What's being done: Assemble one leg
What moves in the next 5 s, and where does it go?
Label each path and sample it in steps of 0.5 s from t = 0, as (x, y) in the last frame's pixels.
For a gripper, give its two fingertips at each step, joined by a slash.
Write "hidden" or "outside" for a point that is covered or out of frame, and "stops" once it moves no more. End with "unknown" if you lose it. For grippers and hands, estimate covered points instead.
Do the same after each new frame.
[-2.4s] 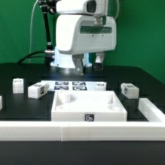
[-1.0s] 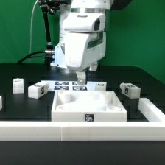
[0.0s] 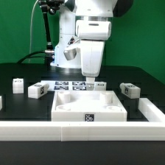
white square tabletop: (88, 107) (88, 107) (88, 107) (86, 107) (86, 108) (95, 109) (104, 110) (116, 112) stops
gripper: (90, 89)/(90, 82) (91, 91)/(89, 85) (87, 100)/(86, 93) (87, 99)/(87, 95) (87, 97)/(87, 97) (87, 97)/(87, 97) (99, 100)/(99, 100) (110, 103)/(110, 102) (111, 105)/(109, 100) (112, 107)/(108, 99) (117, 88)/(116, 83)

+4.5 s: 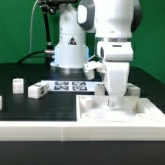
white table leg with tags: (130, 90) (130, 90) (130, 90) (130, 90) (130, 90) (130, 90) (130, 90) (130, 90) (130, 90) (129, 88) (128, 85)
gripper: (112, 107)/(108, 99) (117, 88)/(116, 83) (117, 85)/(122, 81) (122, 86)/(139, 83) (130, 85)/(151, 83) (129, 85)/(149, 83) (128, 85)/(147, 83) (122, 88)/(141, 86) (120, 91)/(139, 89) (124, 91)/(135, 90) (125, 91)/(133, 90)

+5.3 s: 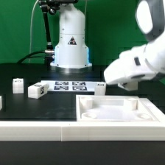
white table leg with tags: (128, 83) (127, 75) (127, 68) (127, 67) (126, 72) (125, 76) (135, 82) (146, 90) (147, 95) (145, 98) (144, 102)
gripper: (125, 84)/(133, 83) (125, 67)/(134, 66) (123, 68)/(132, 66) (121, 66)/(131, 64) (119, 68)/(131, 67) (118, 70)/(130, 70) (127, 75)/(139, 74) (140, 84)/(153, 83) (141, 90)/(153, 88) (139, 97)/(151, 95) (133, 97)/(157, 95)

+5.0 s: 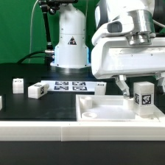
gripper: (133, 97)/(157, 95) (131, 97)/(159, 95) (130, 93)/(158, 90) (130, 97)/(157, 93) (129, 96)/(157, 90) (136, 94)/(150, 91) (138, 94)/(152, 92) (140, 93)/(155, 94) (141, 93)/(154, 94) (132, 92)/(164, 94) (133, 94)/(163, 90)

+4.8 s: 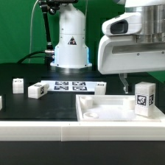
gripper: (132, 92)/(164, 91) (133, 94)/(161, 89) (134, 96)/(155, 89) (140, 95)/(150, 91) (137, 95)/(148, 92) (136, 94)/(150, 93) (139, 94)/(153, 95) (133, 93)/(161, 96) (132, 93)/outside (136, 94)/(163, 90) (137, 97)/(159, 91)

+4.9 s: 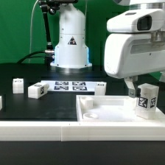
gripper: (138, 96)/(160, 91) (143, 95)/(154, 92) (142, 95)/(155, 93) (140, 95)/(155, 95) (140, 93)/(154, 96) (132, 92)/(160, 97) (130, 94)/(164, 95) (136, 96)/(164, 93) (141, 96)/(162, 93) (145, 96)/(156, 94) (141, 95)/(156, 95)

